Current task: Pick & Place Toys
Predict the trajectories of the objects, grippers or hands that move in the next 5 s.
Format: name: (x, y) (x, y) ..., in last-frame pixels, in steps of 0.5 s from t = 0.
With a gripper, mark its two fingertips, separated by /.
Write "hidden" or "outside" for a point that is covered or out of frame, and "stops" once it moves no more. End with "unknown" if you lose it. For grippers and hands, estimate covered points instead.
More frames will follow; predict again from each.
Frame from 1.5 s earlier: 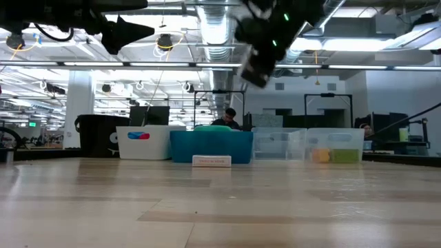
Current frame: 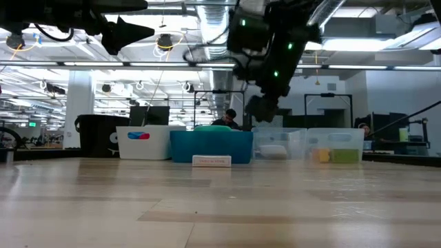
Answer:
red and white playing card box: (212, 161) (212, 161) (212, 161) (212, 161) (212, 161) (212, 161) (212, 163) (214, 165) (215, 168) (201, 167) (187, 166)
robot's left gripper: (154, 31)/(148, 6) (154, 32)/(149, 8) (155, 33)/(150, 9) (168, 106)/(167, 100) (197, 122)/(205, 114) (213, 118)/(213, 118) (204, 153)/(205, 153) (205, 174)/(205, 174) (175, 176)/(175, 176) (135, 161)/(135, 161) (142, 159)/(142, 159)
robot's right gripper: (258, 120)/(265, 107) (233, 91)/(246, 87) (227, 60)/(244, 64) (236, 65)/(250, 68) (248, 72)/(259, 72) (254, 82)/(263, 78) (252, 96)/(262, 90) (251, 97)/(261, 91) (252, 99)/(261, 93) stops

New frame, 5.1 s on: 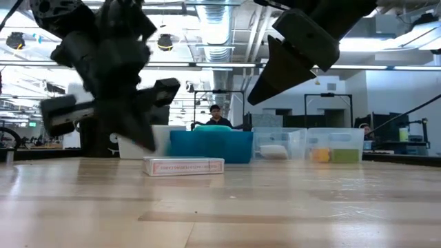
robot's left gripper: (150, 151)/(150, 151) (168, 28)/(168, 28) (185, 82)/(185, 82) (174, 158)/(174, 158) (154, 180)/(154, 180) (150, 176)/(150, 176) (143, 168)/(143, 168) (148, 69)/(148, 69) (152, 57)/(152, 57) (153, 63)/(153, 63) (154, 63)/(154, 63)
robot's right gripper: (251, 100)/(258, 93) (240, 93)/(243, 85) (234, 90)/(239, 85) (234, 90)/(240, 85) (235, 91)/(241, 86) (235, 91)/(241, 86) (234, 90)/(241, 87) (220, 123)/(229, 124) (234, 127)/(239, 134) (232, 136)/(242, 144) (229, 139)/(239, 145)

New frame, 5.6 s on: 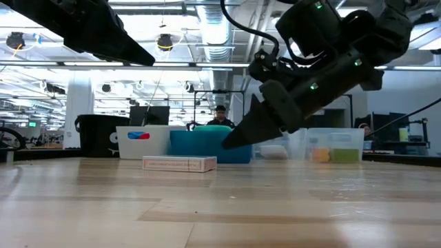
red and white playing card box: (180, 163) (180, 163) (180, 163) (154, 163) (151, 163) (154, 163) (167, 149) (168, 147) (159, 147) (222, 121) (263, 59)
robot's right gripper: (223, 146)/(235, 144) (209, 132)/(221, 135) (202, 128)/(214, 134) (142, 188)/(165, 178) (152, 179)/(175, 164) (146, 167)/(169, 150) (159, 173)/(185, 162) (160, 178)/(183, 174) (178, 175)/(182, 173) (237, 135)/(240, 132) (271, 72)/(274, 71)

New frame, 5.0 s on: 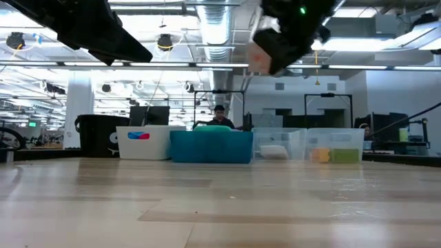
red and white playing card box: (263, 59) (279, 112) (287, 141) stops
robot's left gripper: (151, 59)/(151, 59) (152, 58)/(152, 58) (152, 58)/(152, 58) (172, 10)/(172, 10) outside (108, 8)/(104, 0) (118, 32)/(112, 23) (133, 47)/(128, 38) stops
robot's right gripper: (271, 72)/(274, 71) (284, 101)/(290, 100) (269, 98)/(286, 97) (240, 45)/(255, 60) outside outside/(371, 21) outside/(348, 27) (362, 22)/(330, 53) (367, 38)/(334, 67) (368, 41)/(335, 69) (368, 42)/(335, 70)

